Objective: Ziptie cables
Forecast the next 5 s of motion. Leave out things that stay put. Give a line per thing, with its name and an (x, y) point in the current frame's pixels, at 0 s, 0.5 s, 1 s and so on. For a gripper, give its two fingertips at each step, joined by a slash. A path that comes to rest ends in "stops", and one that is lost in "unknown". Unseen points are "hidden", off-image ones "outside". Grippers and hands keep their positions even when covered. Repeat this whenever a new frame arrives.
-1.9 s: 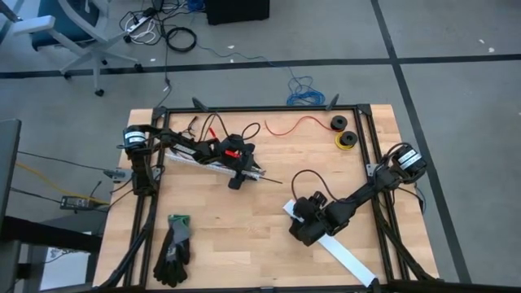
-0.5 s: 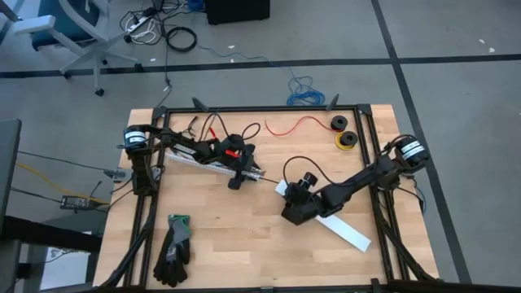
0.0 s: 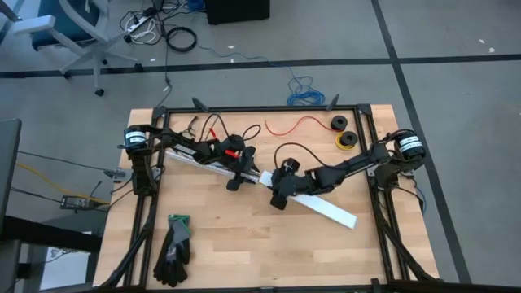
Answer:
white plastic duct cover: (308, 199) (304, 190) (305, 190) (304, 187) (303, 186) (301, 185) (302, 186) (304, 190) (306, 196) stops
robot's left gripper: (260, 174)/(256, 184) (262, 171)/(258, 181) (261, 171)/(257, 181) (262, 166)/(258, 180) (258, 162)/(253, 176) (259, 165)/(254, 179) (257, 164)/(253, 176) (256, 163)/(252, 175) (256, 161)/(252, 174) (256, 155)/(252, 171) (248, 157)/(244, 172)
robot's right gripper: (268, 185)/(272, 175) (265, 181)/(268, 170) (264, 182)/(267, 171) (263, 180)/(265, 169) (262, 179)/(265, 169) (260, 178)/(263, 168) (261, 180)/(264, 169) (262, 180)/(265, 170) (265, 190)/(268, 179) stops

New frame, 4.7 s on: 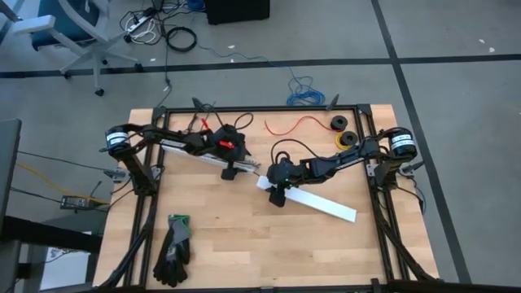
white plastic duct cover: (307, 199) (304, 193) (301, 187) (299, 184) (300, 185) (300, 185) (300, 185) (300, 185) (300, 187) stops
robot's left gripper: (251, 156)/(247, 172) (249, 158)/(245, 172) (250, 162)/(246, 174) (251, 166)/(246, 177) (252, 165)/(248, 177) (255, 165)/(250, 178) (257, 168)/(253, 181) stops
robot's right gripper: (265, 190)/(268, 180) (265, 190)/(268, 180) (259, 185)/(262, 174) (259, 175)/(262, 164) (259, 177)/(261, 166) (259, 177)/(261, 166) (259, 177)/(262, 167) stops

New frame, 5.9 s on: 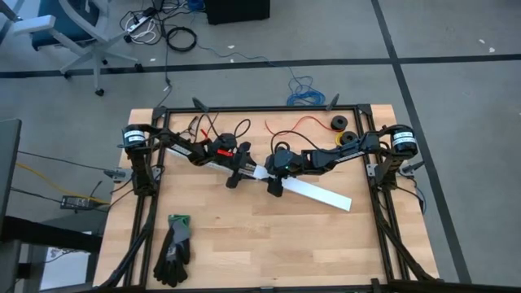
robot's right gripper: (261, 180)/(264, 168) (259, 175)/(262, 163) (258, 170)/(260, 166) (260, 175)/(260, 175) (256, 168)/(256, 168) (267, 194)/(267, 194) (271, 201)/(271, 201) (257, 177)/(257, 177) (261, 179)/(261, 179) (260, 174)/(260, 174) (260, 174)/(260, 174)

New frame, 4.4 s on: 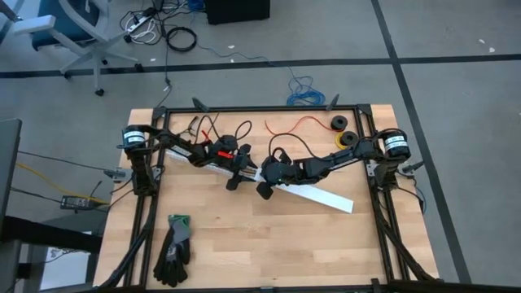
white plastic duct cover: (304, 190) (304, 190) (302, 189) (300, 188) (299, 187) (298, 187) (296, 185) (295, 181) (296, 178) (296, 175) (297, 173)
robot's left gripper: (259, 171)/(255, 182) (259, 169)/(255, 182) (257, 167)/(254, 180) (256, 169)/(252, 181) (255, 171)/(251, 181) (255, 169)/(251, 181) (252, 166)/(248, 178) (248, 163)/(245, 174) (245, 162)/(242, 174) (245, 160)/(242, 172) (246, 160)/(244, 170)
robot's right gripper: (260, 174)/(260, 174) (260, 174)/(260, 174) (260, 174)/(260, 174) (259, 173)/(259, 173) (248, 172)/(248, 172) (246, 171)/(246, 171) (244, 168)/(244, 168) (244, 168)/(244, 168) (245, 169)/(245, 169) (249, 168)/(249, 168) (254, 163)/(254, 163)

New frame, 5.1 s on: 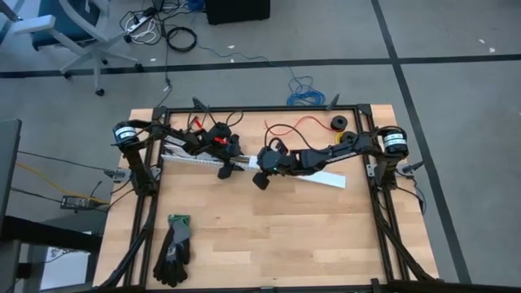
white plastic duct cover: (297, 173) (295, 173) (294, 173) (292, 173) (291, 173) (290, 169) (289, 162) (288, 160) (288, 155) stops
robot's left gripper: (246, 160)/(244, 170) (248, 162)/(245, 172) (248, 162)/(245, 173) (249, 163)/(246, 174) (249, 162)/(246, 174) (248, 154)/(246, 168) (239, 154)/(236, 167) (236, 150)/(235, 163) (236, 145)/(237, 159) (223, 141)/(225, 156) (223, 138)/(226, 152)
robot's right gripper: (257, 163)/(257, 163) (251, 166)/(251, 166) (247, 164)/(247, 164) stops

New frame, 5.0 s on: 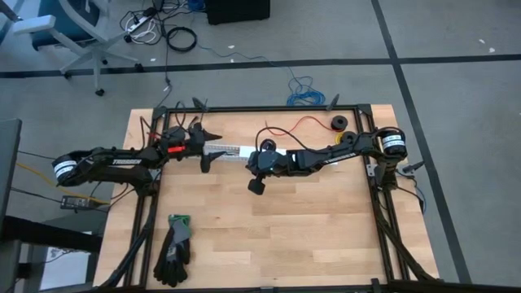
white slotted wire duct: (209, 151) (210, 150) (211, 149) (212, 148) (212, 148) (215, 151) (218, 155) stops
thin wire bundle: (225, 149) (225, 148) (226, 148) (226, 147) (227, 147) (229, 150) (232, 153) stops
robot's left gripper: (223, 138)/(226, 152) (225, 145)/(227, 159) (230, 146)/(231, 161) (233, 143)/(233, 157) (232, 143)/(233, 157) (234, 147)/(234, 159) (237, 151)/(236, 162) (237, 152)/(237, 163) (237, 151)/(237, 165) (233, 149)/(233, 163) (224, 153)/(224, 166)
robot's right gripper: (246, 166)/(246, 166) (246, 167)/(246, 167) (246, 167)/(246, 167) (246, 168)/(246, 168) (246, 168)/(246, 168) (249, 166)/(249, 166) (251, 159)/(251, 159) (234, 158)/(234, 158) stops

